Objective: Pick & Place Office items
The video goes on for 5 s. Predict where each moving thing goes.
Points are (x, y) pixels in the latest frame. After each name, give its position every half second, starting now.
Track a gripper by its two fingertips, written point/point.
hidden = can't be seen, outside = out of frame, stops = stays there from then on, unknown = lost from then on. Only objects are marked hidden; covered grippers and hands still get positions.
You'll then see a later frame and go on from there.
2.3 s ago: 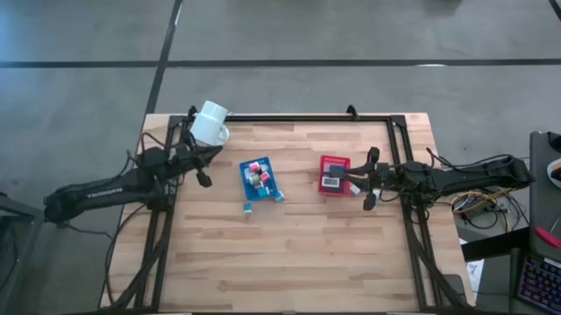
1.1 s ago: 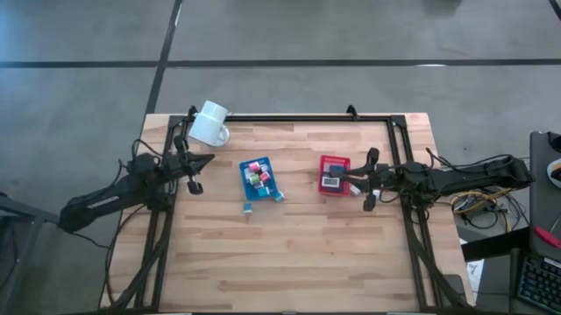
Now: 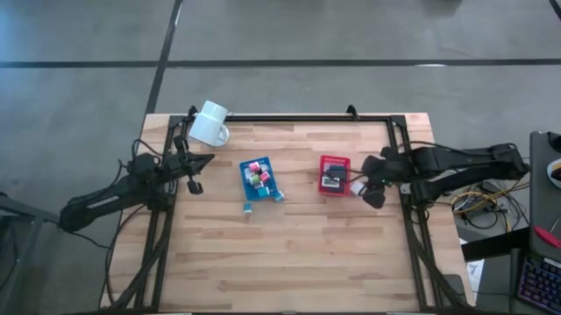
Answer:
robot's right gripper: (364, 183)/(367, 175) (374, 195)/(379, 185) (374, 198)/(379, 189) (374, 201)/(380, 192) (377, 203)/(382, 194) (369, 202)/(375, 193) (369, 196)/(375, 188) (370, 194)/(373, 190) (351, 192)/(353, 186) (348, 179)/(348, 173) (353, 180)/(354, 173)

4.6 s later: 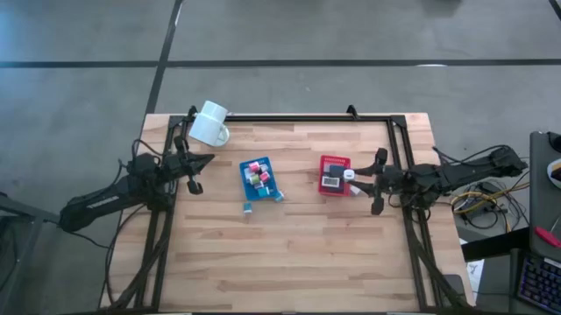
small white round-topped stamp: (349, 175) (353, 176) (353, 177) (352, 174) (312, 171) (270, 171) (265, 180) stops
robot's right gripper: (349, 180)/(349, 173) (352, 180)/(353, 173) (351, 182)/(352, 175) (350, 182)/(351, 175) (320, 173)/(322, 167) (268, 174)/(269, 168) (264, 183)/(264, 176) (271, 178)/(272, 166) (331, 173)/(331, 166) (356, 170)/(356, 169) (357, 171)/(357, 170)

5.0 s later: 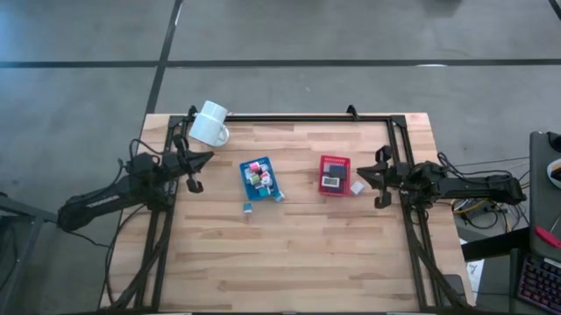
robot's left gripper: (214, 153)/(214, 153) (214, 153)/(214, 154) (214, 153)/(214, 154) (226, 172)/(226, 172) (239, 200)/(239, 204) (242, 200)/(242, 217) (245, 200)/(246, 218) (247, 199)/(248, 218) (248, 203)/(249, 215) (250, 207)/(251, 214) (254, 204)/(259, 216)

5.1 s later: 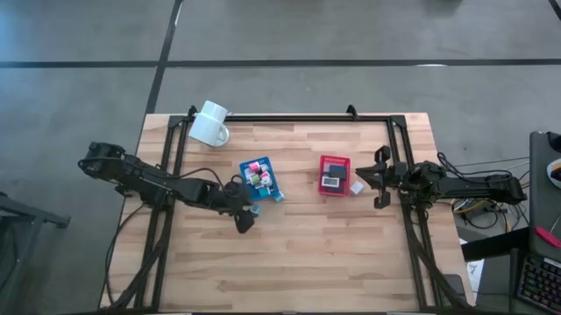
small teal and white stamp: (254, 211) (254, 211) hidden hidden (248, 202) (227, 189) (223, 182) (232, 161) hidden hidden hidden
robot's left gripper: (252, 204)/(258, 216) (250, 203)/(258, 213) (254, 203)/(261, 214) (253, 207)/(255, 213) (248, 200)/(249, 206) (228, 187)/(228, 193) (223, 181)/(224, 188) (230, 157)/(233, 163) (261, 180)/(263, 186) (263, 180)/(265, 191) (260, 155)/(262, 172)

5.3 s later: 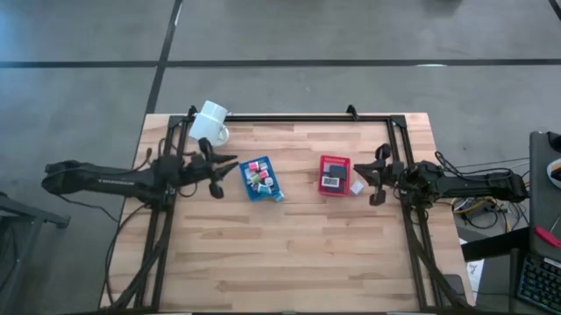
robot's left gripper: (238, 157)/(240, 163) (228, 162)/(228, 162) (226, 155)/(226, 156) stops
robot's right gripper: (353, 168)/(354, 167) (354, 165)/(354, 164) (354, 165)/(355, 163) (354, 165)/(354, 164) (352, 167)/(352, 166) (358, 178)/(358, 177) (359, 192)/(364, 184) (360, 194)/(370, 181) (354, 193)/(363, 181) stops

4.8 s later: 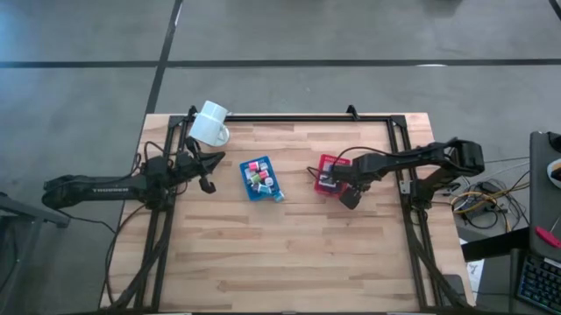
white rectangular block: hidden hidden (345, 179) (349, 183) (346, 184) (324, 174) (275, 169) (265, 168) stops
robot's left gripper: (225, 153)/(225, 154) (225, 153)/(225, 154) (225, 153)/(225, 154) (225, 153)/(225, 154) (225, 153)/(225, 154) (225, 152)/(225, 153) (225, 152)/(225, 152) (225, 152)/(225, 152) (225, 152)/(225, 153) (226, 153)/(226, 154) (237, 164)/(237, 164)
robot's right gripper: (353, 194)/(360, 185) (358, 192)/(364, 182) (337, 192)/(337, 179) (350, 192)/(349, 179) (349, 195)/(348, 184) (325, 182)/(327, 170) (278, 176)/(279, 164) (263, 179)/(263, 168) (266, 180)/(267, 163) (293, 173)/(291, 157) (329, 181)/(329, 180)

